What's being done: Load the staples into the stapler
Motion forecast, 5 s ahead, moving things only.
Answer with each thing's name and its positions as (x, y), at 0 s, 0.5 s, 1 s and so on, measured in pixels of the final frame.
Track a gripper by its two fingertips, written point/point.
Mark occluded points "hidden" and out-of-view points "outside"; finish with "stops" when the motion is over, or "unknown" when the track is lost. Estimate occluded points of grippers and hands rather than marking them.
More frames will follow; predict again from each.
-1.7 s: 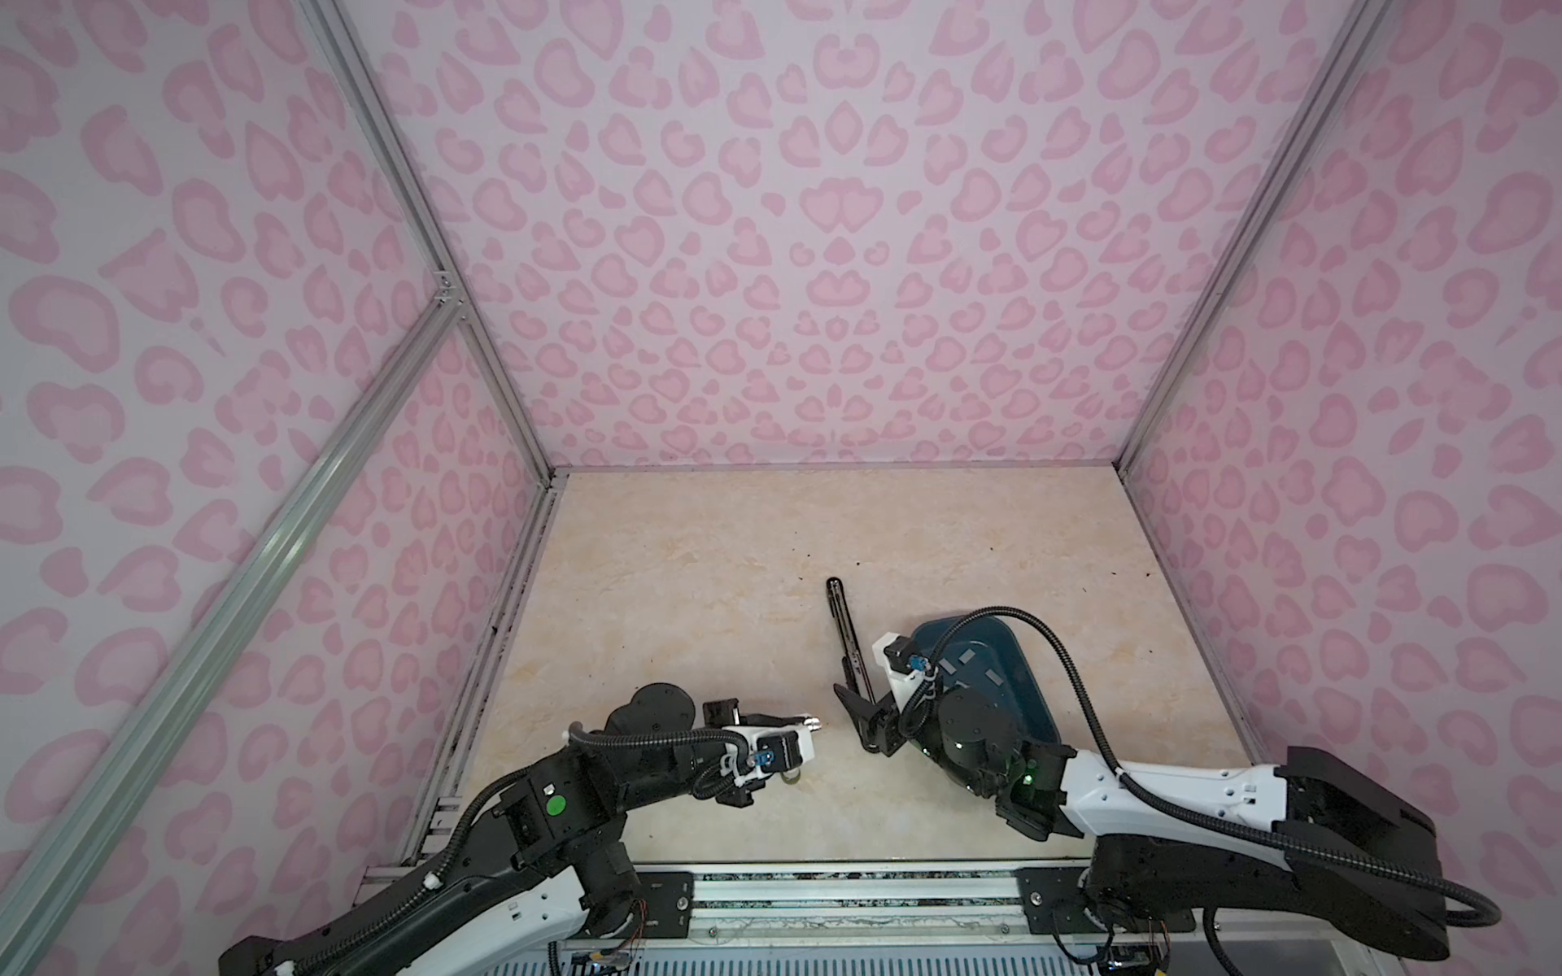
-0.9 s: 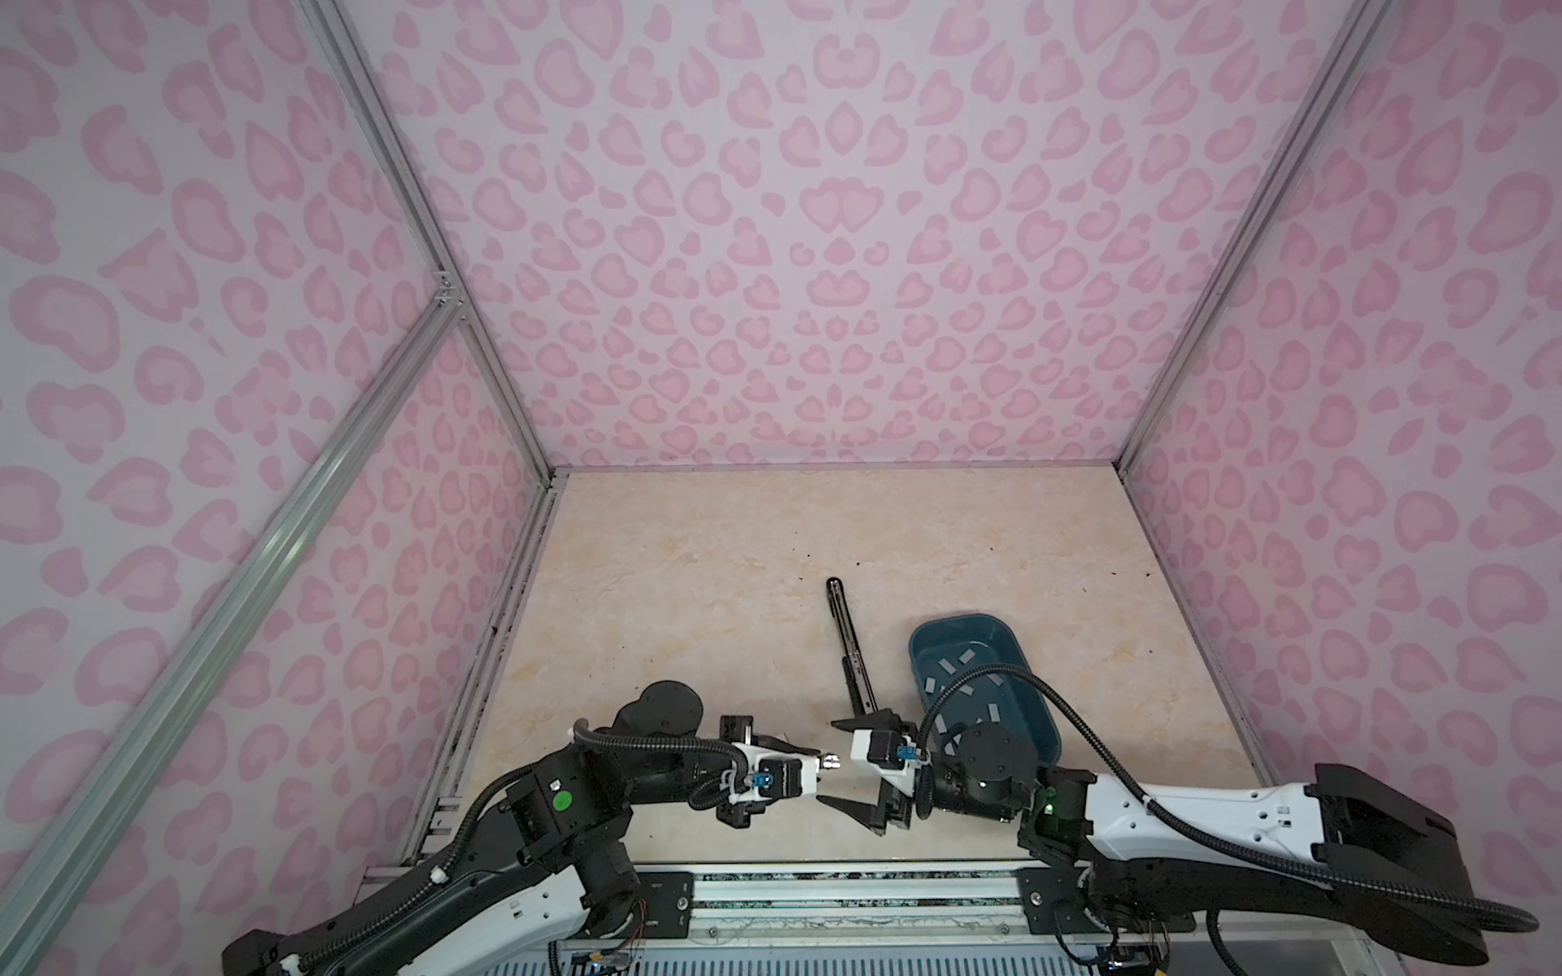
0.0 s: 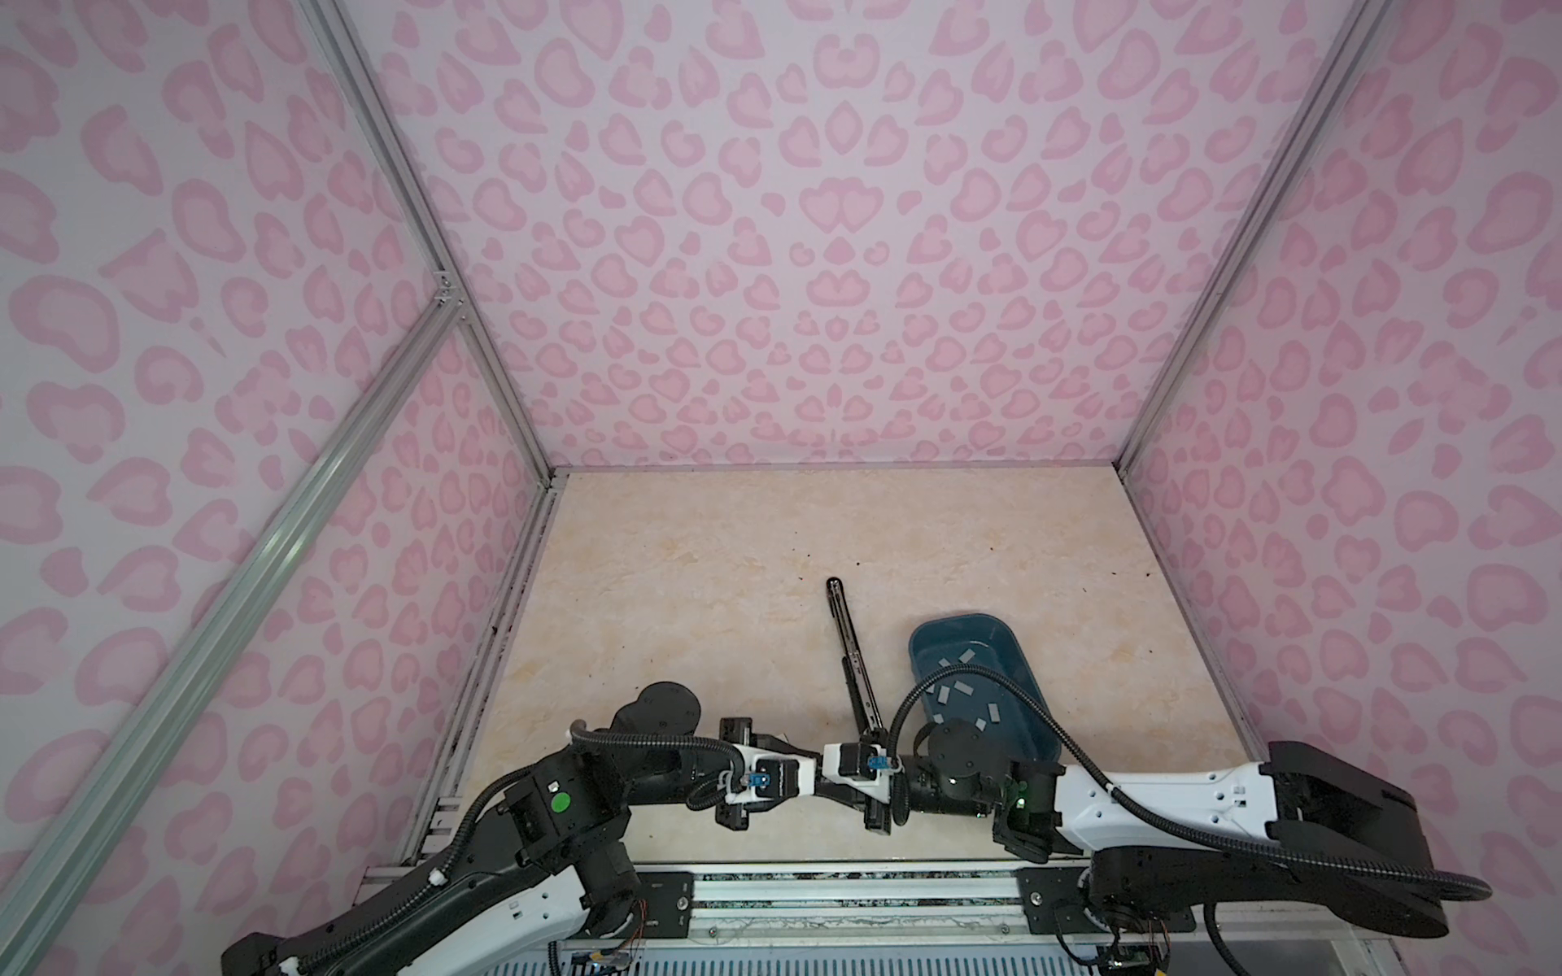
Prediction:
pink mini stapler: (815, 764) (836, 712) (832, 692) (815, 700) stops
robot's left gripper: (818, 755)/(817, 784) (769, 675)/(791, 728) (731, 659)/(763, 708) (727, 664)/(758, 711) (729, 667)/(760, 714) (730, 669)/(761, 716) (730, 669)/(761, 716) (733, 659)/(763, 707) (786, 631)/(813, 716) (797, 667)/(775, 729) (796, 743)/(752, 784)
robot's right gripper: (800, 778)/(801, 766) (822, 724)/(829, 711) (818, 710)/(828, 700) (799, 717)/(809, 707) (799, 715)/(810, 707) (806, 708)/(823, 696) (804, 706)/(830, 689) (841, 720)/(868, 704) (930, 618)/(968, 610) (935, 609)/(972, 612) (947, 607)/(985, 610)

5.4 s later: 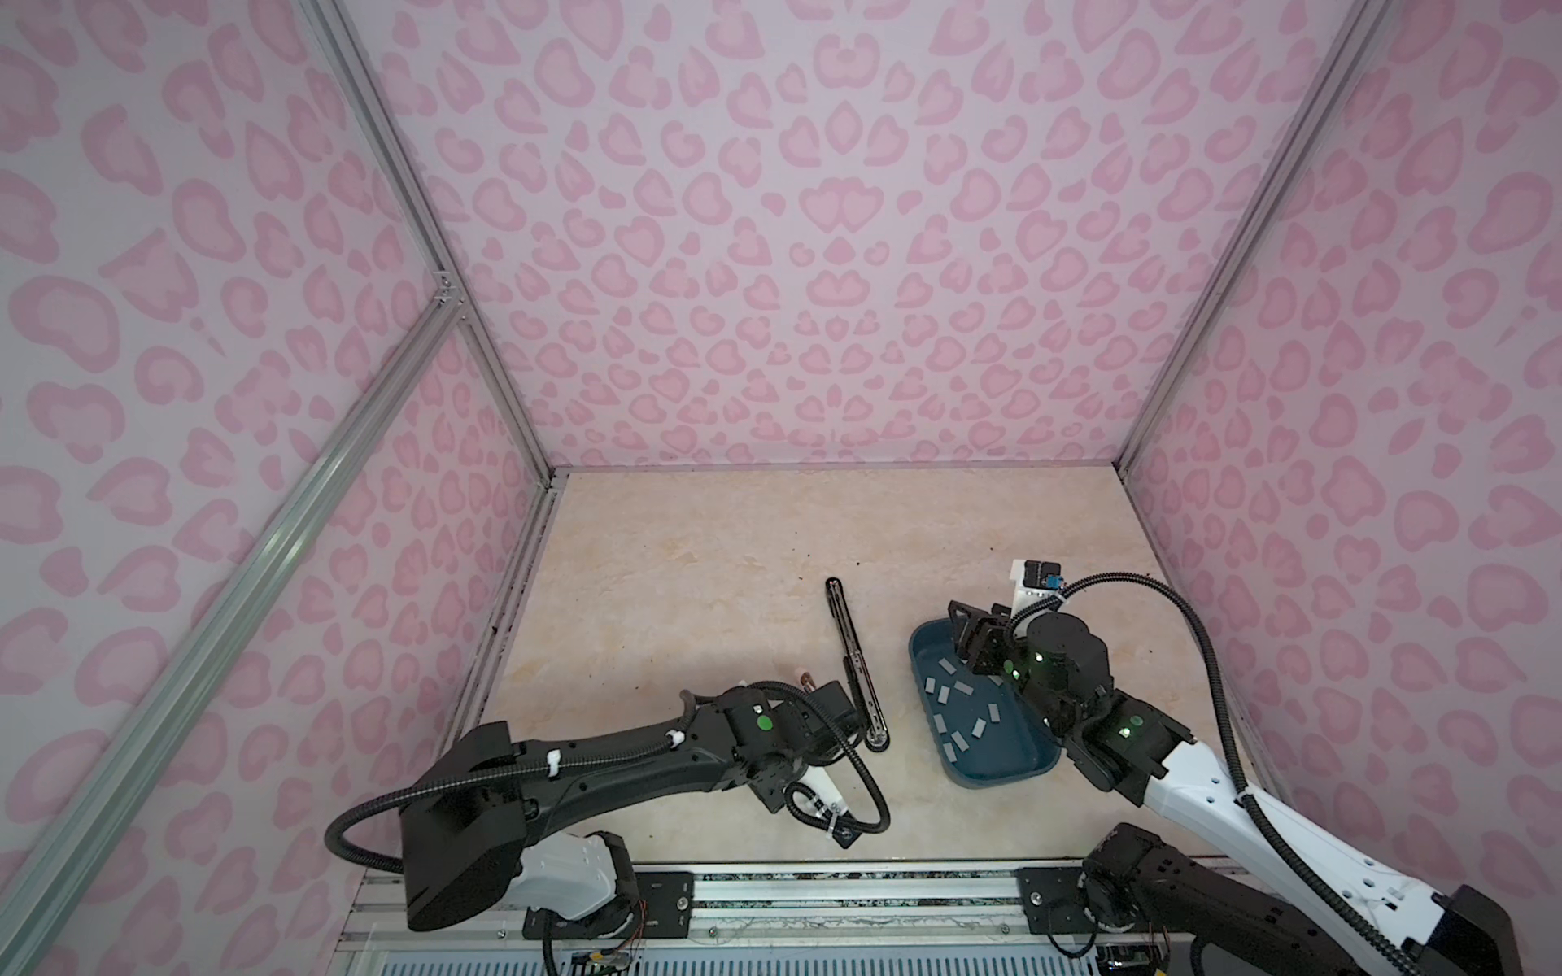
beige mini stapler: hidden hidden hidden hidden (818, 720) (822, 686) (827, 676) (832, 671) (828, 669) (823, 669) (814, 674)
robot's left gripper: (818, 745)/(781, 781) (810, 749)/(776, 781) (805, 747)/(781, 769) (794, 758)/(786, 766) (815, 720)/(807, 734) (821, 674)/(820, 690) (820, 665)/(819, 682) (817, 661)/(817, 677) (813, 660)/(814, 676) (812, 661)/(813, 678) (815, 672)/(815, 689)
robot's right gripper: (951, 604)/(990, 607) (952, 603)/(991, 606) (950, 604)/(990, 607) (948, 606)/(987, 609) (937, 609)/(970, 611) (847, 649)/(873, 636) (837, 664)/(858, 648) (840, 663)/(863, 645) (830, 663)/(850, 647) stops

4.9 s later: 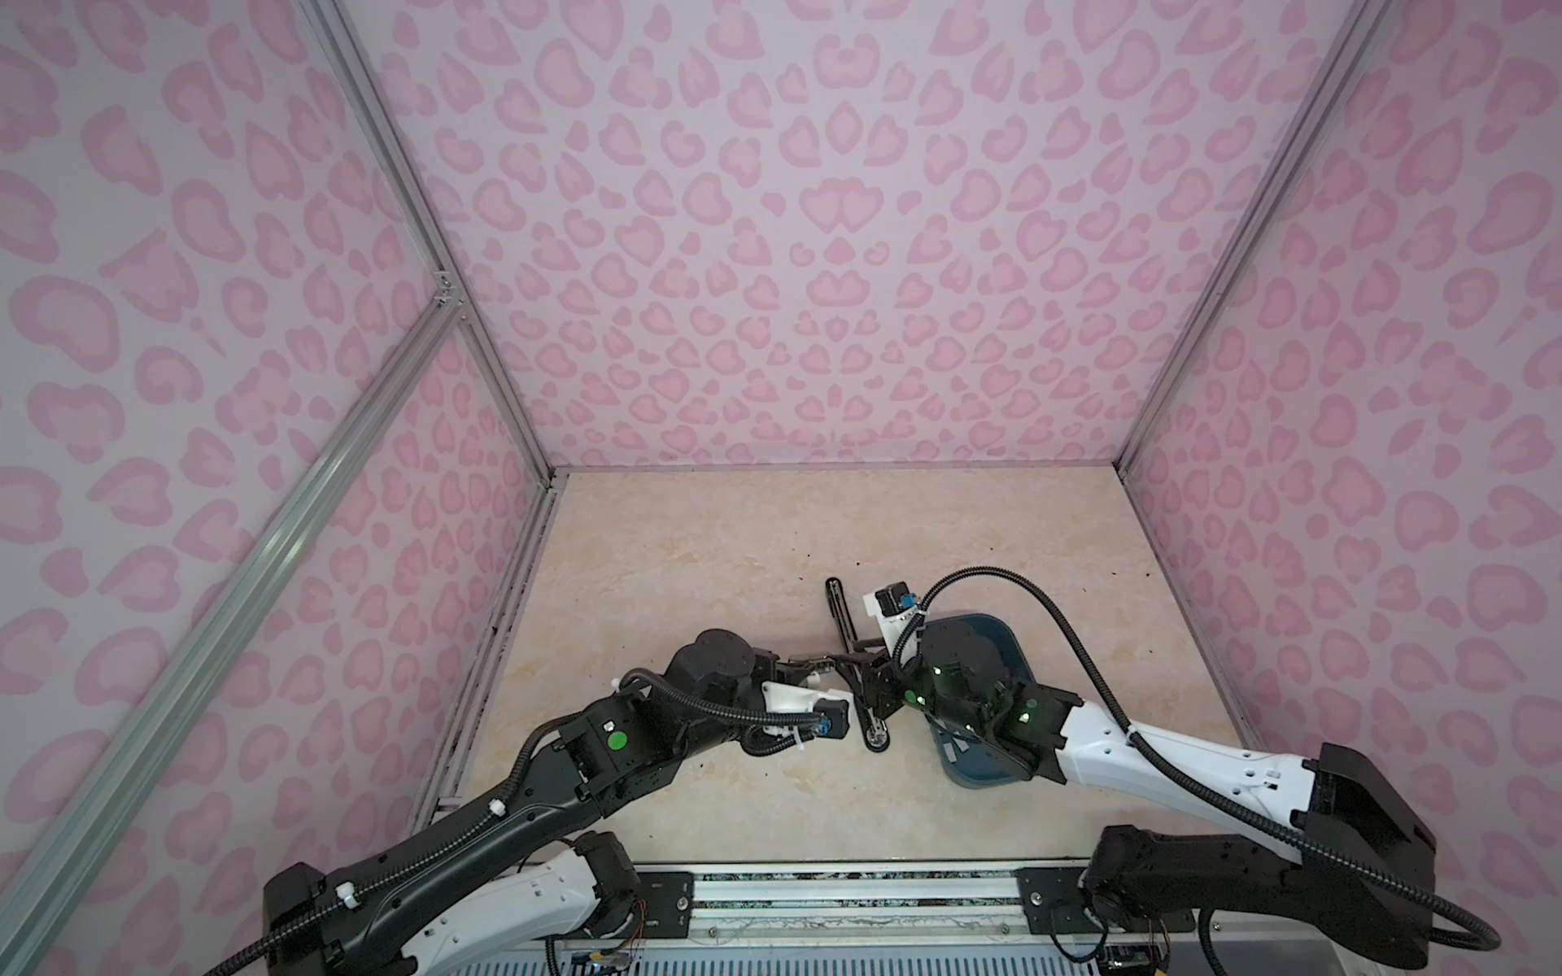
beige mini stapler: (815, 673) (805, 681) (802, 668) (805, 669) (815, 693) (823, 734) (818, 742) (818, 742) (830, 727) (881, 651) (881, 625)
robot's left gripper: (814, 668)/(814, 685) (819, 687)/(818, 705) (802, 650)/(806, 667) (814, 669)/(816, 687) (823, 694)/(824, 713) (829, 727)/(826, 746) (829, 735)/(826, 754) (831, 739)/(827, 759) (825, 731)/(822, 760) (786, 589)/(834, 666) (657, 631)/(726, 628)
robot's right gripper: (831, 660)/(852, 648) (823, 669)/(840, 657) (847, 689)/(871, 658) (834, 720)/(853, 678) (833, 730)/(851, 681) (812, 750)/(824, 704) (811, 751)/(817, 721) (809, 754)/(816, 720) (807, 745)/(809, 735) (862, 655)/(872, 647) (851, 650)/(864, 645)

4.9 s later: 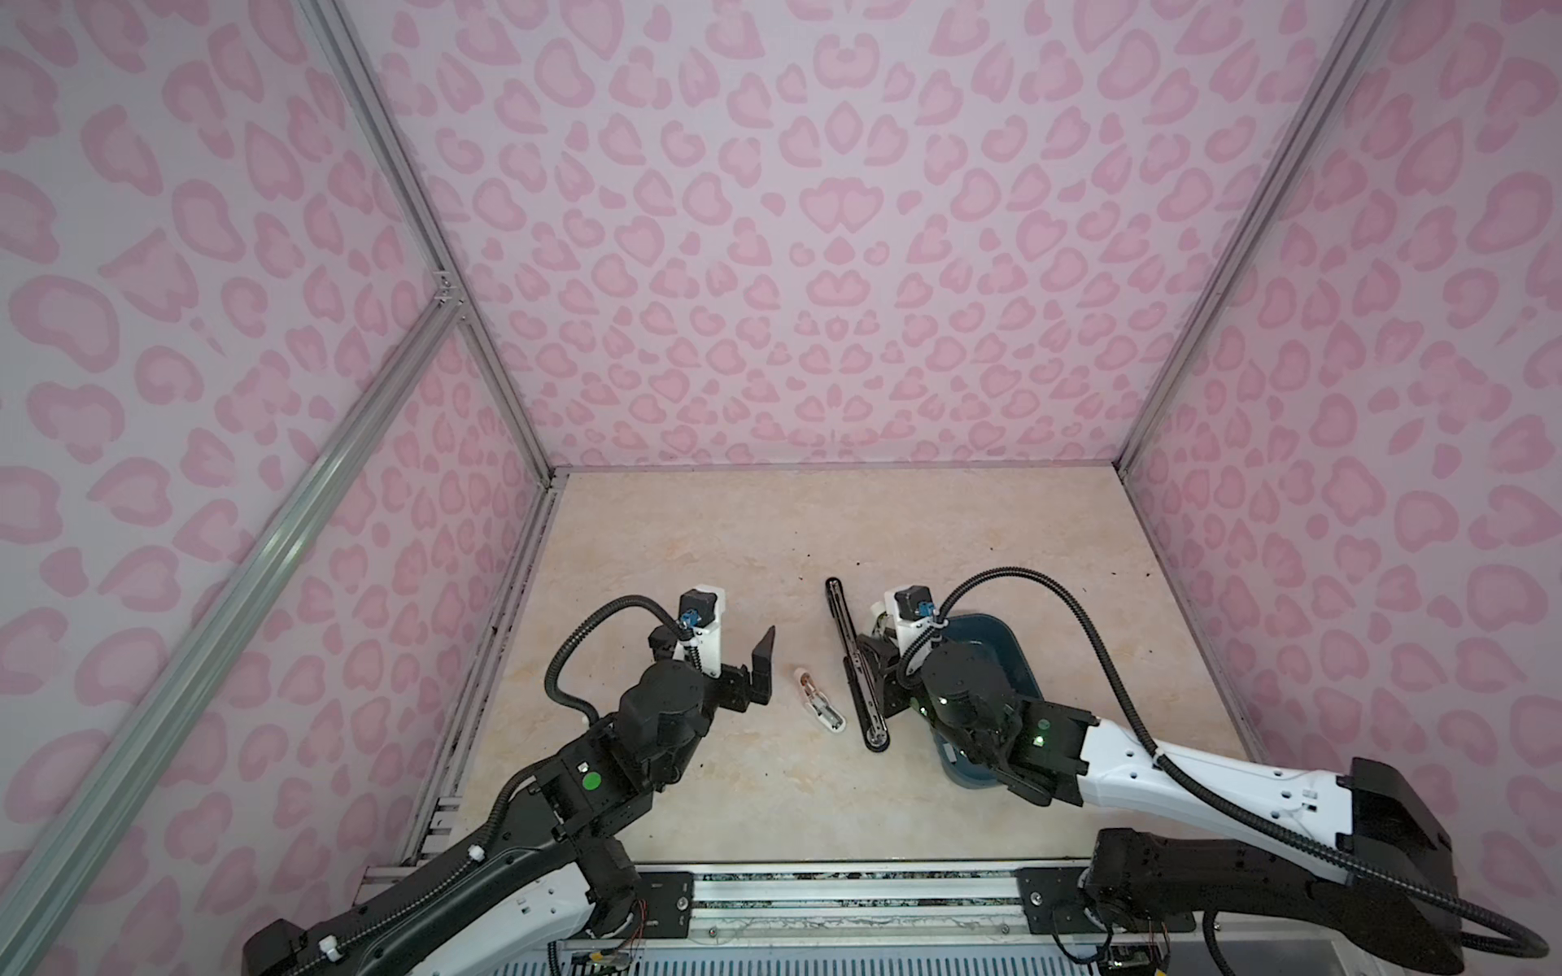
beige mini stapler: (881, 625) hidden hidden hidden hidden (791, 727) stops
robot's left gripper: (699, 613)/(769, 629) (602, 642)/(663, 613) (615, 639)/(675, 609) (611, 642)/(670, 610) (607, 644)/(664, 610) (606, 645)/(664, 611) (643, 640)/(703, 618) stops
robot's right gripper: (862, 638)/(874, 633) (785, 701)/(797, 693) (772, 729)/(782, 720) (780, 728)/(791, 721) (776, 732)/(793, 720) (784, 717)/(809, 700) (893, 630)/(915, 626) (968, 629)/(988, 636) (955, 635)/(976, 642) stops

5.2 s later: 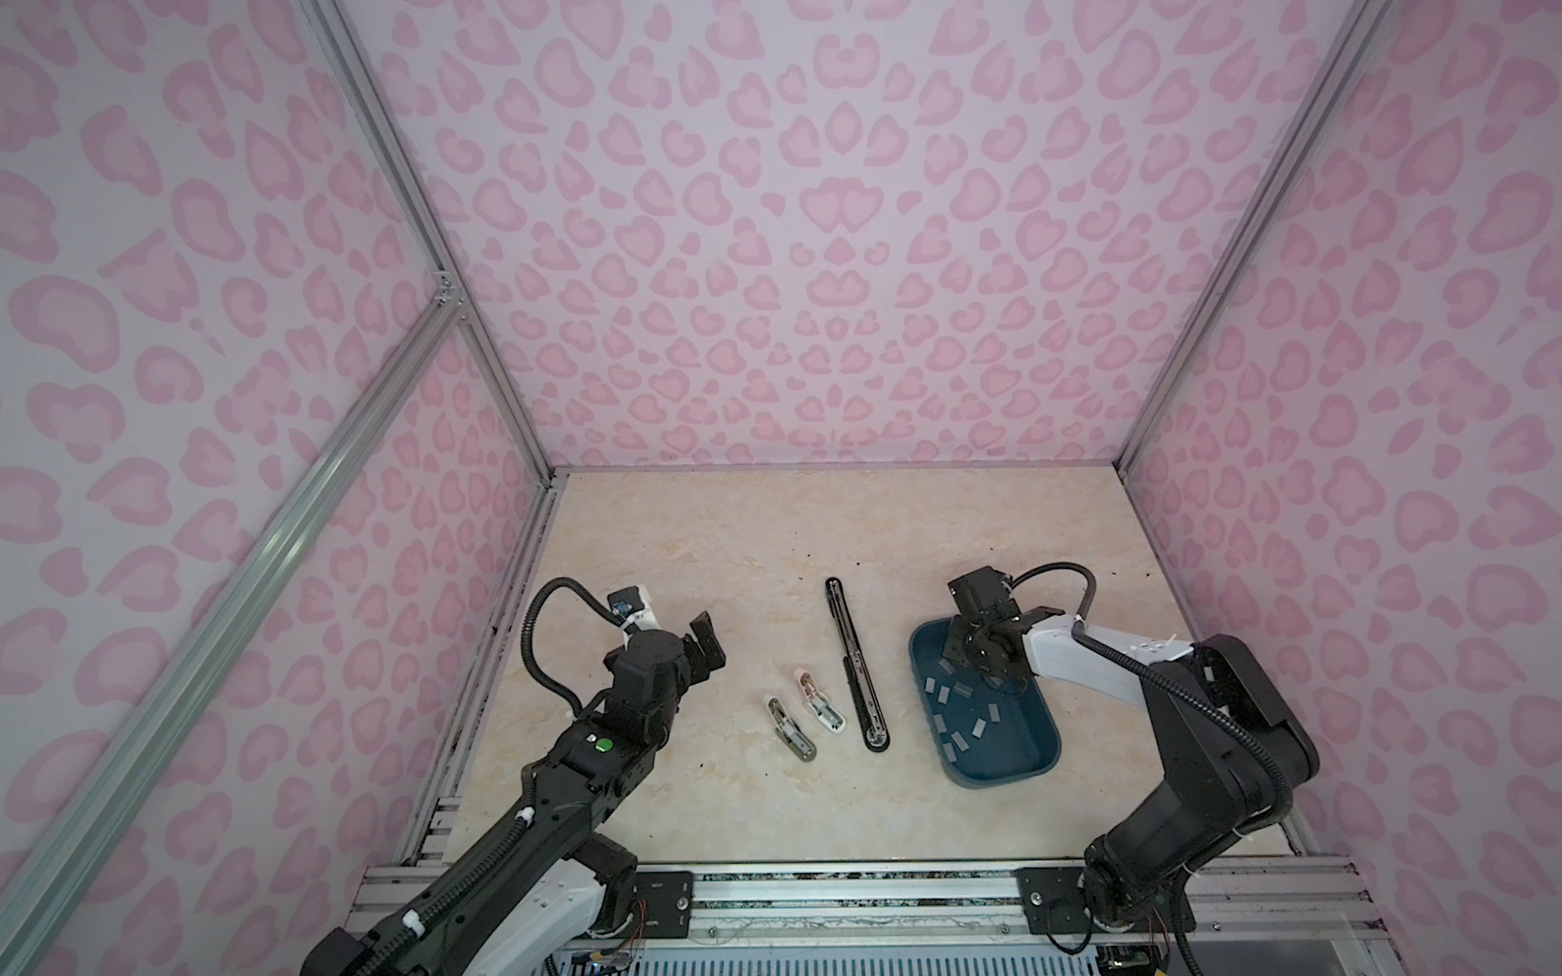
silver staple strip: (949, 666) (949, 666) (949, 666) (949, 666) (949, 666) hidden hidden hidden (803, 717) (794, 712) (786, 710)
robot's right gripper: (958, 648)/(972, 653) (956, 656)/(974, 662) (951, 651)/(968, 656) (955, 651)/(964, 653) (954, 653)/(961, 655) (959, 640)/(966, 641) (924, 629)/(931, 628) (866, 645)/(872, 642) (810, 707)/(814, 703) (795, 721)/(799, 716) (787, 709)/(791, 706)

